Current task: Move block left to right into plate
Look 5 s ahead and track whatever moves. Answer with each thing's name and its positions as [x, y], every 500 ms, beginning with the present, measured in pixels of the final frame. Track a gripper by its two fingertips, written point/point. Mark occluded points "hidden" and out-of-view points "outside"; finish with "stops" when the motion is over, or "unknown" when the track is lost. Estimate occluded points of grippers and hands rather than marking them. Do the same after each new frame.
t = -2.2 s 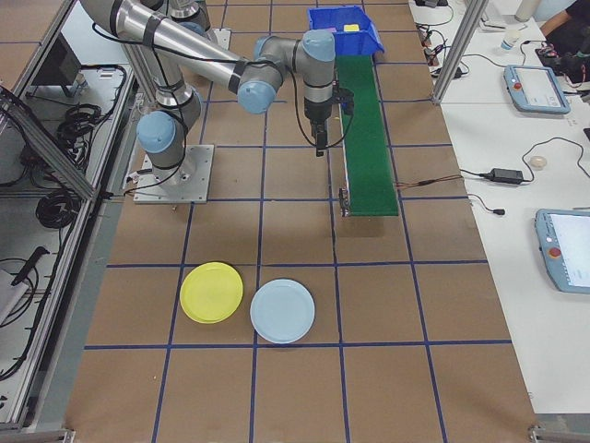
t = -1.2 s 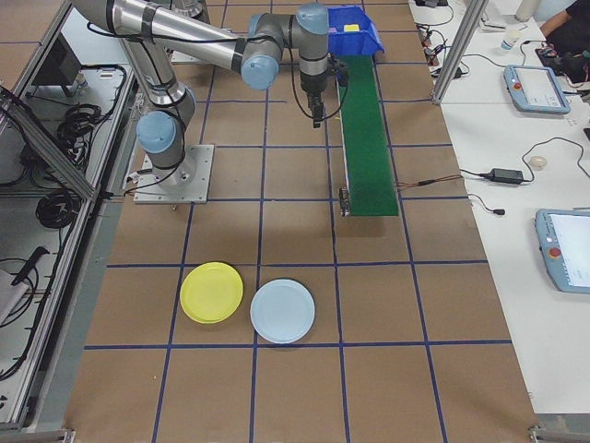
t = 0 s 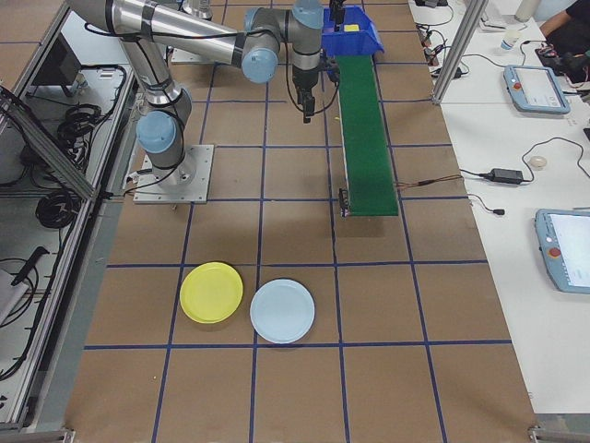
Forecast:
purple block: hidden hidden hidden [341, 18] [345, 28] [349, 42] [354, 55] [356, 62] [358, 69] [359, 74] [359, 79]
right gripper: [338, 30]/[337, 21] [336, 32]/[335, 25] [338, 28]/[337, 21] [341, 21]/[340, 13] [345, 30]/[345, 21] [350, 45]/[349, 36] [355, 53]/[354, 43] [358, 33]/[357, 23] [359, 22]/[358, 12] [357, 29]/[356, 19] [354, 35]/[353, 26]

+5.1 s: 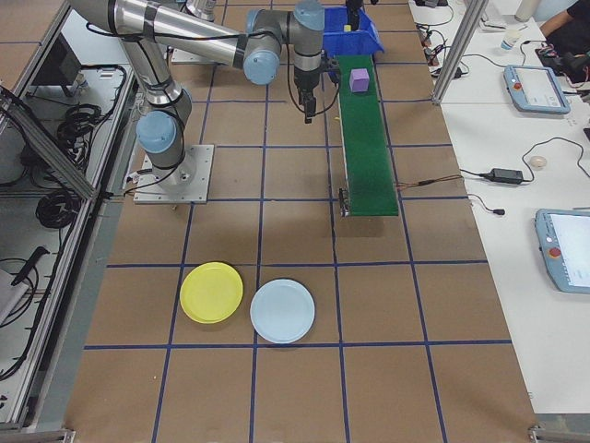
purple block: [360, 80] [360, 86] [360, 91] [361, 96] [362, 103] [363, 109] [364, 116] [365, 122] [366, 129] [367, 135] [361, 154]
yellow block: [351, 33] [350, 24] [350, 15] [351, 21] [354, 41] hidden hidden [356, 63] [357, 69] [358, 74] [359, 80]
left gripper: [308, 123]/[308, 110] [308, 123]/[308, 110] [308, 123]/[308, 110] [316, 125]/[315, 111] [331, 128]/[328, 114] [357, 128]/[354, 115] [368, 134]/[365, 121] [371, 140]/[369, 126] [370, 142]/[369, 128] [369, 145]/[368, 131] [363, 162]/[360, 149]
right gripper: [354, 36]/[353, 27] [353, 26]/[352, 17] [352, 17]/[351, 8] [353, 23]/[352, 14] [356, 44]/[355, 34] [356, 54]/[355, 42] [349, 36]/[348, 25] [344, 22]/[343, 12] outside outside outside

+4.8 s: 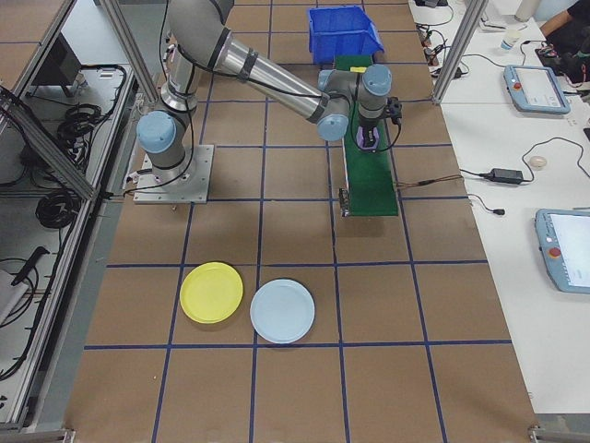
purple block: [368, 138] [350, 179] [332, 219] [315, 259] [298, 288] [282, 316] stops
yellow block: [359, 78] [359, 84] [360, 90] [360, 96] [361, 102] [361, 108] [362, 114] [363, 120] [364, 128] [365, 135] [365, 147]
left gripper: [369, 147]/[368, 133] [353, 186]/[348, 174] [338, 226]/[328, 215] [323, 266]/[308, 256] [308, 297]/[291, 283] [296, 322]/[276, 305] [331, 255]/[317, 241] [362, 195]/[354, 182] [366, 174]/[361, 160] [371, 153]/[367, 139] [372, 155]/[366, 142]

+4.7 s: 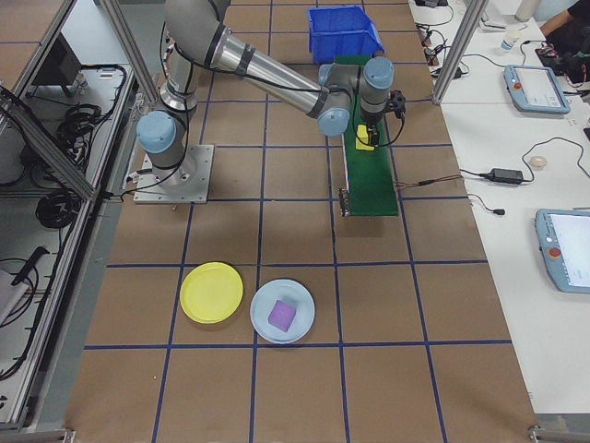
yellow block: [365, 138] [364, 152] [364, 166] [330, 208] [267, 274] [244, 288] [227, 295] [217, 299] stops
left gripper: [372, 146]/[370, 132] [372, 159]/[364, 147] [371, 173]/[359, 161] [338, 215]/[324, 203] [277, 282]/[261, 268] [256, 298]/[240, 281] [241, 307]/[225, 287] [253, 285]/[238, 265] [304, 221]/[291, 205] [356, 156]/[344, 145] [347, 114]/[338, 103]

